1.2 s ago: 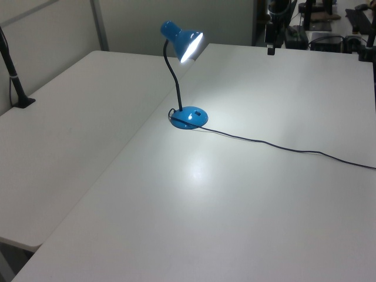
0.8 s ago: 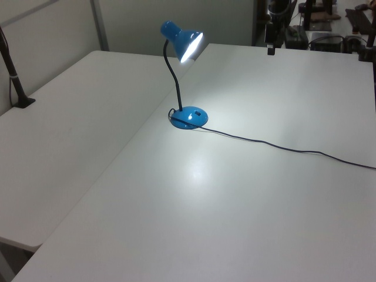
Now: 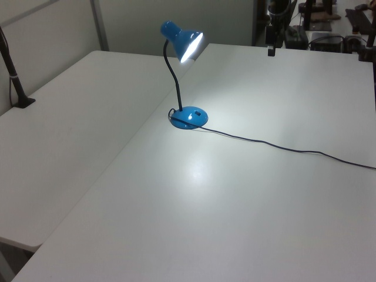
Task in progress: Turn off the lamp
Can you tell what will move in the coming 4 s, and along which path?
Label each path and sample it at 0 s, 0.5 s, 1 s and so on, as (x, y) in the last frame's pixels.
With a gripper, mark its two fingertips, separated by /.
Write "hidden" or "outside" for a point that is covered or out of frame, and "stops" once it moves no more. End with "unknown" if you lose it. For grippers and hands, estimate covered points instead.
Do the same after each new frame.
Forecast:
gripper: (280, 47)/(272, 56) (256, 62)/(255, 63) (228, 77)/(228, 77) (211, 94)/(211, 94) (204, 104)/(204, 104) (201, 110)/(201, 110) (201, 112)/(201, 112) (202, 113)/(202, 113) (230, 100)/(229, 100)

